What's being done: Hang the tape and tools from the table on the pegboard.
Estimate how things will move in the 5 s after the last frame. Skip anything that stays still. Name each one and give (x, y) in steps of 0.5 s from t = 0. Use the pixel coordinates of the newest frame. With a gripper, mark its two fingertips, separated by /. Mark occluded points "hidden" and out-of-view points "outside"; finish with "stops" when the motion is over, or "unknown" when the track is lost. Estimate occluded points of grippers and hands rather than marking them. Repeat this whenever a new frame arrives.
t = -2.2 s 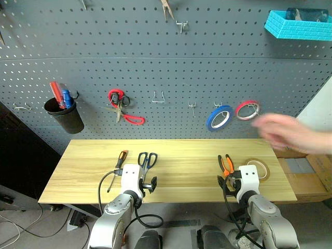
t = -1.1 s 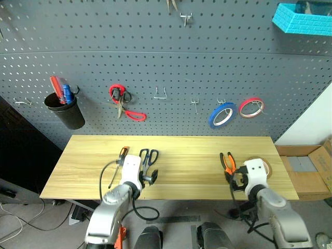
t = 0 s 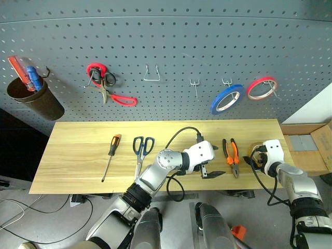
yellow tape roll: (261, 155) (260, 151) (250, 141) (219, 123) (198, 112) (199, 115) (198, 112) (193, 107) (191, 101) (192, 99) (196, 102)
orange and black pliers: (232, 158) (232, 158) (231, 160) (229, 165) (232, 169) (232, 169) (231, 167) (230, 162) (229, 157) (223, 157) (193, 143)
blue-handled scissors: (142, 155) (142, 156) (143, 159) (146, 165) (148, 164) (149, 164) (148, 162) (144, 159) (141, 156) (139, 154) (143, 154)
orange and black screwdriver: (111, 157) (111, 158) (113, 161) (116, 165) (120, 164) (120, 164) (119, 163) (115, 160) (110, 157) (109, 156) (113, 156)
left gripper: (218, 148)/(226, 172) (215, 146)/(223, 170) (194, 139)/(207, 159) (166, 129)/(187, 142) (155, 126)/(176, 136) (157, 123)/(178, 134) (163, 140)/(181, 155) (170, 160)/(184, 180) (173, 163)/(188, 183) (174, 161)/(190, 181) (160, 153)/(181, 168)
right gripper: (243, 157)/(268, 154) (249, 155)/(254, 153) (235, 152)/(240, 148) (208, 139)/(211, 133) (190, 127)/(193, 121) (191, 139)/(197, 128) (201, 154)/(215, 139) (214, 152)/(233, 144) (219, 148)/(235, 143) (216, 146)/(227, 142) (184, 136)/(197, 126)

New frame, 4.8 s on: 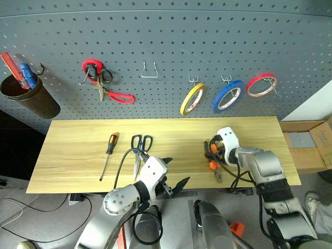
yellow tape roll: (193, 99) (201, 105) (201, 113) (202, 112) (205, 106) (203, 105) (197, 104) (193, 102) (193, 102) (197, 105) (201, 112)
orange and black pliers: (214, 161) (162, 117) (148, 30) (165, 37) (167, 72) (163, 71) (157, 68) (152, 67) (151, 67) (156, 70) (165, 79)
blue-handled scissors: (140, 154) (147, 156) (149, 160) (151, 159) (150, 157) (149, 156) (144, 156) (141, 156) (141, 157) (138, 149) (129, 120)
orange and black screwdriver: (109, 155) (117, 156) (121, 158) (122, 157) (121, 156) (119, 156) (115, 156) (112, 157) (112, 157) (114, 158) (121, 160)
left gripper: (173, 158)/(190, 177) (141, 145)/(167, 154) (127, 105)/(155, 110) (141, 115)/(167, 119) (138, 115)/(164, 118) (134, 127)/(159, 131) (125, 161)/(147, 165) (129, 161)/(146, 164) (136, 164)/(140, 165) (132, 159)/(135, 161) (120, 136)/(126, 137)
right gripper: (205, 148)/(218, 143) (151, 117)/(165, 101) (133, 24)/(157, 7) (152, 34)/(173, 22) (155, 69)/(175, 58) (155, 88)/(176, 71) (176, 152)/(185, 125) (176, 189)/(176, 157) (175, 189)/(175, 158) (173, 172)/(179, 141) (171, 143)/(185, 115)

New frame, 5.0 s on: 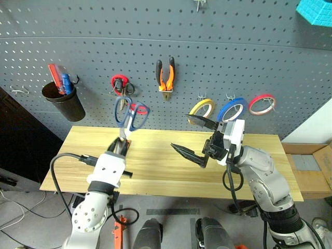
yellow tape roll: (201, 112) (200, 115) (198, 115) (197, 115) (197, 115) (197, 115) (197, 115) (197, 115) (197, 115) (197, 112) (196, 103)
orange and black pliers: (165, 79) (166, 83) (164, 85) (163, 85) (163, 85) (163, 85) (162, 85) (162, 85) (162, 85) (161, 81) (155, 67)
blue-handled scissors: (129, 120) (127, 112) (124, 110) (117, 107) (112, 108) (117, 110) (114, 108) (116, 105) (123, 112) (121, 99) (113, 90)
orange and black screwdriver: (121, 160) (122, 163) (121, 164) (120, 164) (120, 164) (120, 164) (120, 164) (120, 164) (120, 164) (119, 162) (114, 156)
left gripper: (120, 136)/(126, 138) (121, 127)/(126, 128) (119, 125)/(124, 126) (113, 124)/(119, 125) (111, 123)/(115, 124) (116, 123)/(120, 125) (113, 123)/(118, 125) (115, 120)/(120, 121) (121, 127)/(129, 128) (105, 137)/(132, 139) (97, 148)/(124, 150)
right gripper: (171, 144)/(185, 115) (169, 138)/(184, 110) (170, 137)/(184, 109) (171, 138)/(185, 110) (171, 139)/(185, 111) (171, 139)/(185, 112) (172, 141)/(185, 114) (171, 142)/(185, 114) (172, 141)/(186, 114) (167, 145)/(179, 119) (157, 149)/(168, 124)

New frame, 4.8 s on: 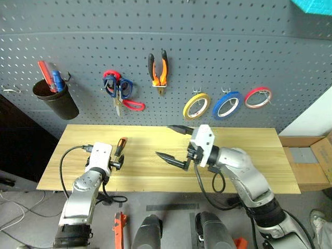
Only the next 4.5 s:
yellow tape roll: (197, 106) (196, 95) (193, 93) (203, 101) hidden hidden hidden hidden (196, 107) (199, 108)
orange and black pliers: (159, 73) (148, 53) (146, 52) (164, 61) (162, 66) (160, 70) (158, 74) (160, 74) stops
blue-handled scissors: (118, 94) (103, 81) (99, 80) (113, 83) (114, 87) (115, 90) (117, 94) (116, 92) (115, 92) (122, 93)
orange and black screwdriver: (116, 158) (108, 152) (109, 153) (80, 104) (68, 90) (57, 76) (43, 66) (51, 91) (57, 92) (67, 88)
left gripper: (96, 153)/(123, 155) (99, 137)/(125, 139) (109, 141)/(116, 142) (76, 96)/(84, 98) (64, 80)/(71, 80) (51, 64)/(59, 63) (37, 52)/(45, 52) (25, 67)/(46, 63) (30, 69)/(54, 63) (80, 78)/(115, 79)
right gripper: (156, 152)/(167, 127) (158, 144)/(170, 120) (157, 142)/(169, 119) (158, 129)/(173, 105) (151, 124)/(167, 99) (144, 119)/(161, 94) (140, 116)/(157, 90) (143, 117)/(160, 92) (147, 115)/(165, 91) (167, 117)/(186, 94)

